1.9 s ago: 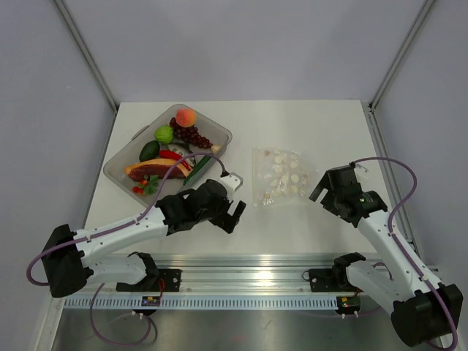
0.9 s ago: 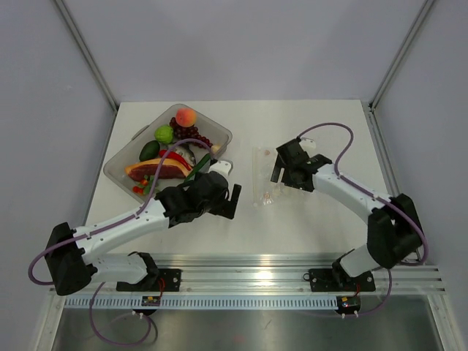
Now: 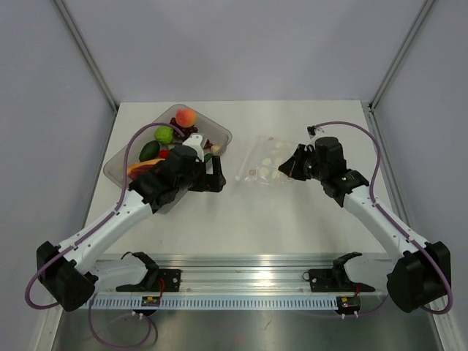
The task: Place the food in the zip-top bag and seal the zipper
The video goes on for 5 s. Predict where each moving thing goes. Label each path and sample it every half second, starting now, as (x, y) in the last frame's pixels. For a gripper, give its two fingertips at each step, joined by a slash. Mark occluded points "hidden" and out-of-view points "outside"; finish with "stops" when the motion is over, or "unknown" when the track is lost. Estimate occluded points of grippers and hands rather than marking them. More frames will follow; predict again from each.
clear dotted zip-top bag: (268, 162) (270, 175) (273, 181) (263, 168) (260, 158) (252, 158) (251, 159) (249, 160) (248, 161) (245, 165) (242, 169)
robot's left gripper: (200, 179)/(225, 181) (203, 180)/(227, 181) (189, 178)/(214, 176) (187, 179)/(212, 178) (188, 163)/(206, 159) (209, 169)/(218, 165) (212, 162)/(218, 158) (216, 162)/(220, 159) (229, 165)/(230, 164) (231, 156)/(231, 156) (235, 170)/(235, 170)
robot's right gripper: (280, 168)/(280, 168) (280, 184)/(299, 189) (274, 177)/(295, 179) (276, 175)/(276, 175) (273, 170)/(273, 170) (267, 168)/(267, 168) (266, 170)/(266, 170) (264, 169)/(264, 169) (264, 170)/(264, 170) (259, 160)/(279, 161) (241, 160)/(263, 160)

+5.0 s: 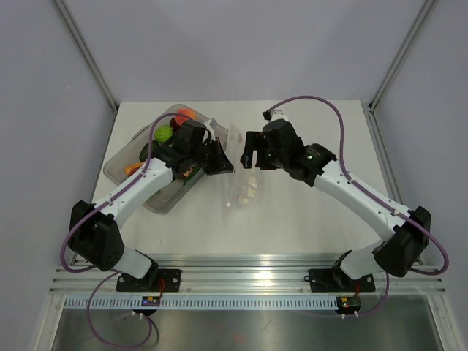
clear dotted zip-top bag: (242, 169) (242, 170) (248, 169) (267, 168) (277, 180) (282, 187) (282, 186) (279, 182) stops
robot's left gripper: (235, 170)/(235, 170) (237, 171)/(237, 171) (236, 170)/(236, 170) (248, 161)/(248, 161) (256, 174)/(256, 174) (242, 179)/(258, 181) (206, 153)/(226, 153) (150, 168)/(170, 159) (166, 162)/(178, 153) (174, 159)/(179, 155) (183, 158)/(190, 154)
robot's right gripper: (242, 159)/(264, 159) (233, 165)/(253, 165) (251, 167)/(251, 167) (286, 163)/(286, 163) (290, 175)/(290, 175) (282, 179)/(282, 179) (278, 178)/(278, 178) (275, 174)/(275, 174) stops

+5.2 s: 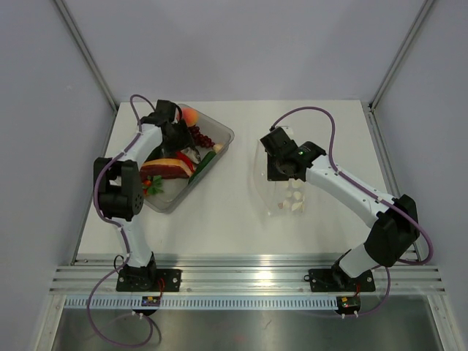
clear dotted zip-top bag: (280, 182) (277, 181) (277, 182) (276, 182) (276, 182) (275, 183) (274, 183) (273, 184) (273, 185) stops
slab of meat with orange rind: (161, 169) (161, 169) (161, 169) (161, 169) (160, 167) (156, 162) (159, 149) (164, 143) stops
red chili pepper: (181, 158) (181, 158) (181, 158) (181, 158) (180, 158) (178, 157) (175, 164) (175, 165) (172, 164) (167, 166) (167, 166)
green cucumber: (202, 167) (202, 167) (202, 167) (202, 167) (201, 167) (197, 168) (196, 168) (193, 171) stops
robot's left gripper: (177, 156)/(192, 149) (149, 164)/(158, 156) (156, 178)/(165, 168) (164, 182)/(172, 171) (168, 175)/(170, 172) (165, 172)/(165, 172) (164, 159)/(164, 159) (158, 154)/(166, 149) (150, 149)/(166, 137) (150, 139)/(165, 124) (145, 129)/(160, 114)
robot's right gripper: (273, 177)/(273, 177) (271, 176)/(271, 176) (268, 177)/(268, 177) (268, 177)/(268, 177) (268, 178)/(268, 178) (267, 178)/(267, 178) (266, 179)/(266, 179) (265, 180)/(265, 180) (265, 181)/(265, 181) (264, 182)/(264, 182) (265, 185)/(265, 185)

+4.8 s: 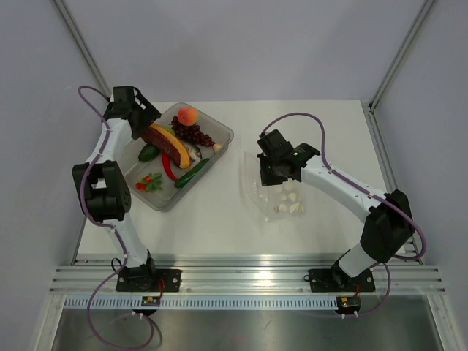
slab of meat with orange rind: (166, 146) (166, 146) (167, 148) (159, 149) (162, 150) (170, 148) (171, 145) (169, 149) stops
robot's left gripper: (144, 132)/(159, 117) (147, 135)/(163, 122) (156, 139)/(165, 133) (151, 140)/(158, 136) (147, 136)/(153, 133) (167, 139)/(172, 137) (170, 136)/(173, 134) (156, 149)/(170, 142) (154, 156)/(169, 148) (157, 145)/(172, 137) (170, 147)/(173, 145)

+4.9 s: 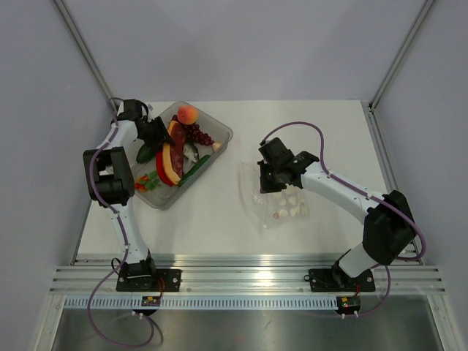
clear dotted zip-top bag: (273, 195) (271, 193) (255, 187) (242, 183) (238, 183) (236, 183) (228, 181) (222, 178) (226, 176) (229, 173) (230, 167)
slab of meat with orange rind: (173, 151) (168, 147) (167, 116) (193, 121) (200, 129) (204, 138) (205, 144) (206, 150) (209, 157) (212, 162) (209, 157)
robot's left gripper: (166, 149)/(174, 144) (169, 145)/(169, 145) (163, 111)/(164, 110) (190, 120)/(192, 119) (183, 116)/(184, 115) (199, 136)/(200, 135) (202, 141)/(203, 140) (201, 145)/(202, 145) (183, 144)/(200, 140) (171, 161)/(186, 153) (189, 174)/(201, 166)
robot's right gripper: (262, 191)/(262, 191) (261, 192)/(261, 192) (246, 183)/(246, 183) (234, 173)/(234, 173) (230, 171)/(230, 171) (229, 169)/(229, 169) (218, 156)/(218, 156) (212, 150)/(212, 150) (209, 145)/(209, 145) (208, 146)/(208, 146) (202, 142)/(202, 142)

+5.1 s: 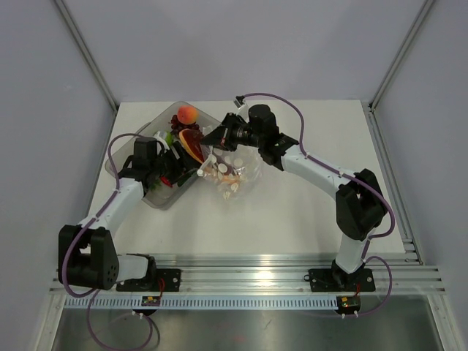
clear dotted zip-top bag: (231, 166) (230, 165) (219, 172) (212, 154) (223, 147) (238, 170) (243, 178) (240, 174) (238, 170) (245, 181) (231, 167)
slab of meat with orange rind: (208, 156) (206, 159) (204, 149) (219, 152) (233, 148) (245, 171) (247, 180) (243, 175) (241, 172) (247, 185) (230, 166)
robot's left gripper: (191, 175)/(202, 166) (201, 171)/(203, 169) (193, 156)/(193, 156) (193, 148)/(193, 147) (201, 141)/(201, 141) (215, 171)/(215, 170) (216, 171)/(216, 171) (217, 168)/(217, 168) (218, 175)/(218, 175) (204, 160)/(216, 159) (176, 163)/(195, 155)
robot's right gripper: (201, 142)/(201, 142) (200, 142)/(200, 142) (204, 148)/(204, 148) (221, 135)/(221, 135) (231, 130)/(231, 130) (244, 157)/(244, 157) (249, 157)/(251, 158) (248, 146)/(248, 146) (247, 160)/(247, 160) (242, 157)/(242, 157) (238, 149)/(238, 149)

